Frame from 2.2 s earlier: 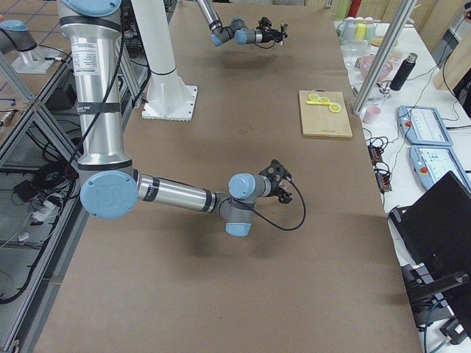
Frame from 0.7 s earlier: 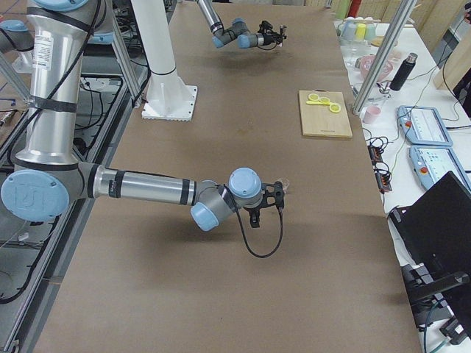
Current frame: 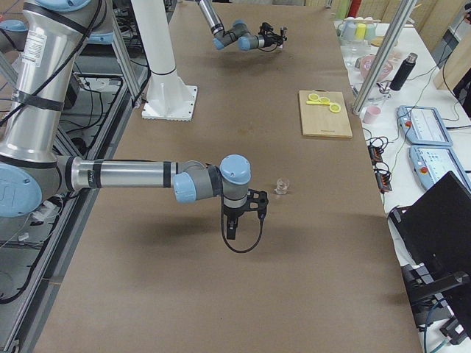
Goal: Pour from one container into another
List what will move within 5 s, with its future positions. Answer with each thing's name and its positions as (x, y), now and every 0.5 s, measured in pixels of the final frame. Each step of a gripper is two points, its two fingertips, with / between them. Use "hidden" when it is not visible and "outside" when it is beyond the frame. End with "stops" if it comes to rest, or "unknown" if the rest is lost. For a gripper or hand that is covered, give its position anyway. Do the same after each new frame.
robot's left gripper: (284, 39)/(286, 40) (284, 39)/(286, 41) (281, 37)/(287, 43) (280, 36)/(288, 42) (279, 30)/(287, 37) (278, 23)/(285, 30) (276, 16)/(282, 24) (274, 16)/(278, 26) (272, 26)/(272, 37) (269, 35)/(265, 45) (279, 24)/(271, 32)
robot's right gripper: (232, 219)/(230, 242) (227, 234)/(223, 258) (232, 227)/(228, 251) (237, 224)/(233, 248) (243, 220)/(240, 244) (246, 218)/(241, 242) (247, 216)/(243, 240) stops

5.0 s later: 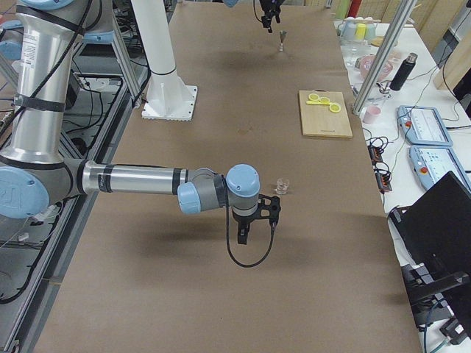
robot's left gripper: (278, 25)/(271, 34) (283, 6)/(275, 15) outside/(267, 4) outside/(258, 1) outside/(255, 1) outside outside outside outside outside outside

